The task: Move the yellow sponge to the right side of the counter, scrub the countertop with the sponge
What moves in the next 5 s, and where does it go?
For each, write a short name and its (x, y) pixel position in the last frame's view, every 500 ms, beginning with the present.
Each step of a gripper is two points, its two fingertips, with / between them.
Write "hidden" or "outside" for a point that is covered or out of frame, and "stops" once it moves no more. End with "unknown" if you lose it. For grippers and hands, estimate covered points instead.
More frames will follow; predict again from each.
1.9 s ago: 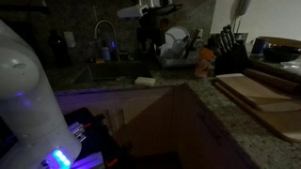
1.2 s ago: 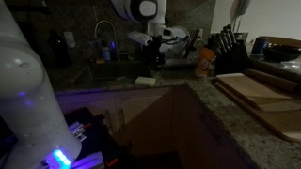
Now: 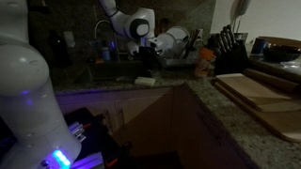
yellow sponge: (145, 81) (145, 81) (145, 81) (145, 82) (146, 81) (148, 79) (163, 75) (188, 72) (217, 73) (237, 81) (233, 78)
gripper: (148, 73)/(145, 67) (141, 81)/(142, 76) (146, 81)/(146, 74) (147, 82)/(147, 76) (147, 84)/(147, 78) (148, 85)/(149, 82) (159, 81)/(159, 79) (188, 75)/(188, 74) (223, 77)/(222, 76) (238, 89)/(237, 87) (238, 82)/(237, 80)

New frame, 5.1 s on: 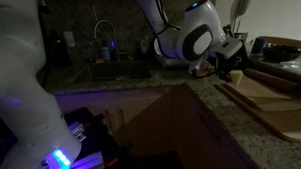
yellow sponge: (230, 77) (228, 83) (226, 89) (235, 87) (232, 81) (213, 86) (212, 86) (212, 86) (212, 86) (212, 86) (211, 89)
gripper: (229, 81)/(229, 79) (207, 82)/(208, 80) (226, 93)/(225, 91) (237, 95)/(236, 93) (230, 85)/(230, 82) (224, 75)/(226, 65) (227, 75)/(230, 59) (227, 69)/(229, 52) (220, 73)/(222, 58) (217, 78)/(219, 63) (215, 83)/(218, 69)

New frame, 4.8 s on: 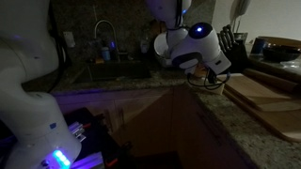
yellow sponge: (212, 86) (210, 93) stops
gripper: (215, 81)/(218, 66) (217, 88)/(219, 73) (218, 91)/(221, 76) (212, 91)/(215, 78) (208, 90)/(211, 79) (203, 99)/(209, 90) (206, 97)/(210, 88) (207, 97)/(211, 88) (208, 100)/(211, 90) (209, 99)/(211, 90) (213, 94)/(215, 84)

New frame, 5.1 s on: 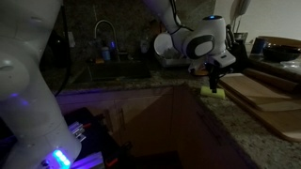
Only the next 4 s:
yellow sponge: (213, 92) (213, 92) (213, 92) (214, 89) (214, 88) (213, 90) (212, 92) (217, 95) (223, 99)
gripper: (215, 92)/(217, 82) (219, 93)/(221, 82) (221, 89)/(222, 79) (215, 97)/(217, 87) (208, 95)/(209, 86) (208, 96)/(209, 87) (209, 96)/(212, 89) (212, 96)/(213, 93) (218, 100)/(220, 98)

